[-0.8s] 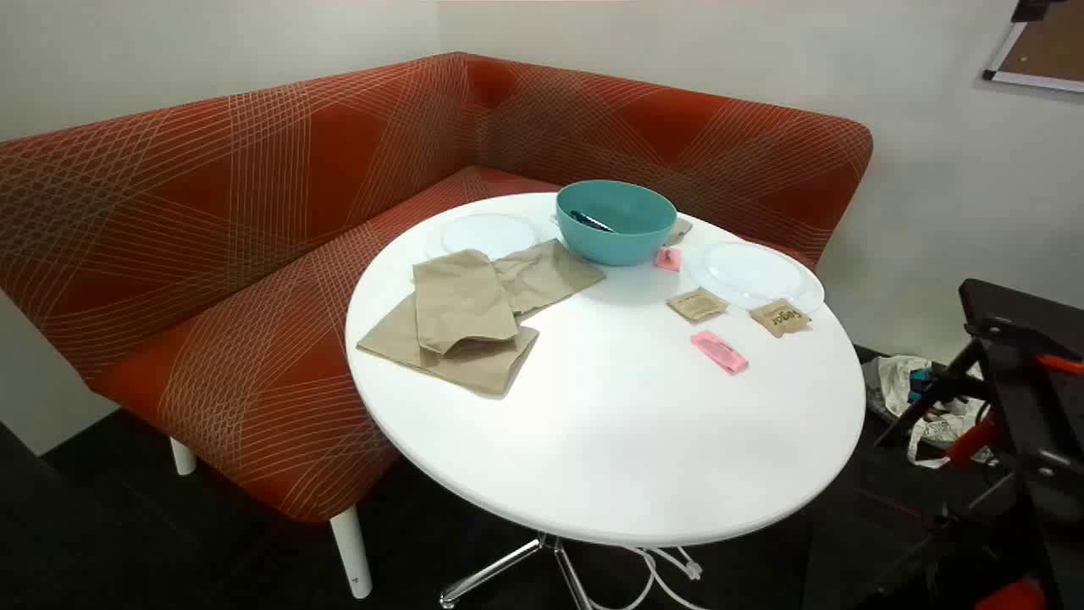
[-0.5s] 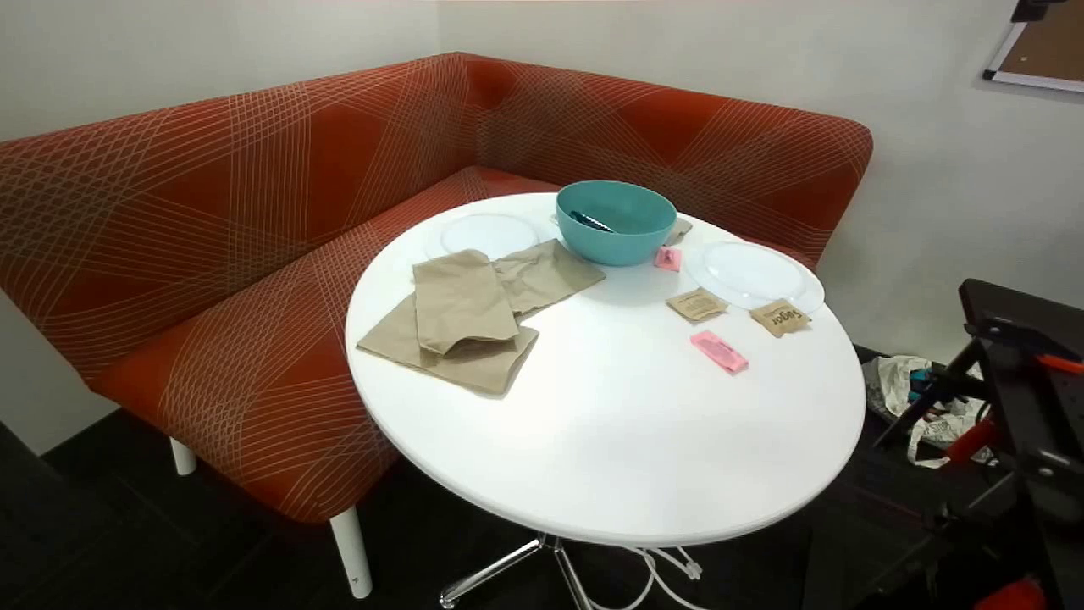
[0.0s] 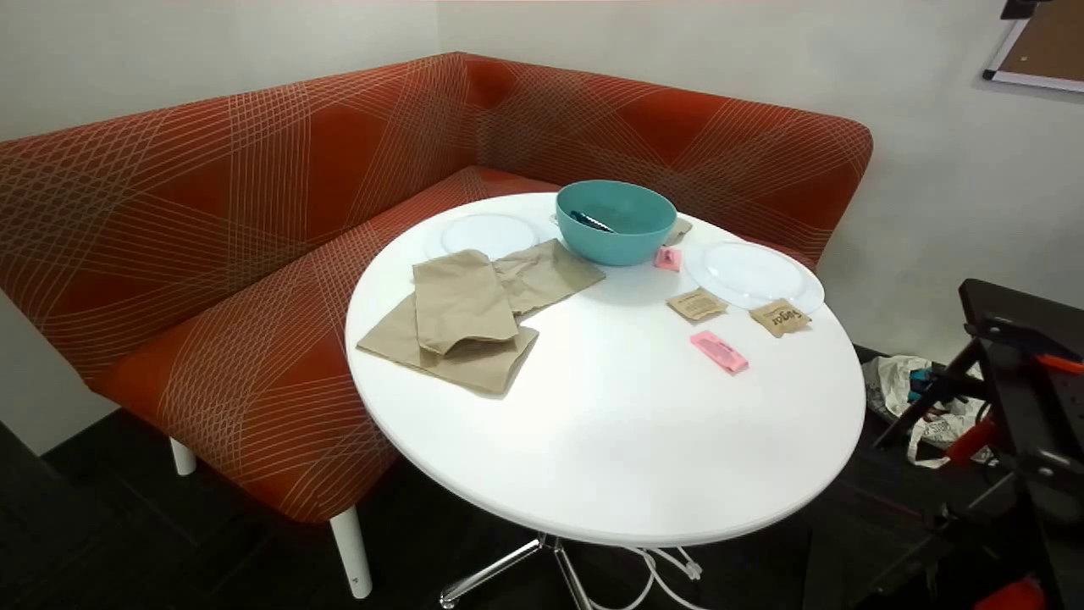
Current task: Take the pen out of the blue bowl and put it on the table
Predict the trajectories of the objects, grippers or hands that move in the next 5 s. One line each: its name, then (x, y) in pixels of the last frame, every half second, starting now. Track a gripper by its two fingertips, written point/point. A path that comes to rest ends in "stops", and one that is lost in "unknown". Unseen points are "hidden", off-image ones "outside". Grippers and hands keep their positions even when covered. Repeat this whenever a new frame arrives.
blue pen: (601, 225) (601, 225) (601, 225) (601, 225) (601, 225) (601, 225) (601, 225) (601, 226) (601, 227) (595, 181) (602, 125)
gripper: (1011, 15)/outside (899, 3)/outside (767, 37)/(738, 42) (687, 86)/(650, 96) (651, 140)/(613, 155) (639, 188)/(603, 206) (624, 210)/(588, 229) (610, 223)/(584, 235) (598, 227)/(593, 230) (584, 192)/(579, 193) (584, 104)/(578, 104)

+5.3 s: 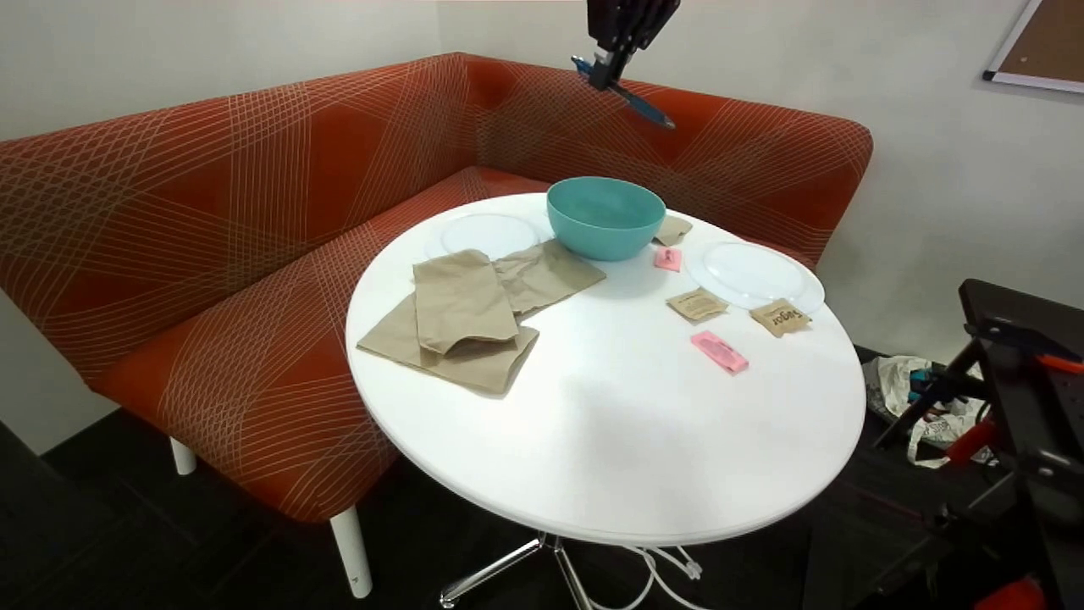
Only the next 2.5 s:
blue pen: (623, 93) (703, 194) (741, 287) (717, 351) (694, 379) (684, 393)
gripper: (604, 85)/(599, 85) (676, 176)/(672, 179) (715, 282)/(713, 288) (690, 345)/(688, 352) (669, 319)/(659, 344) (695, 248)/(685, 292)

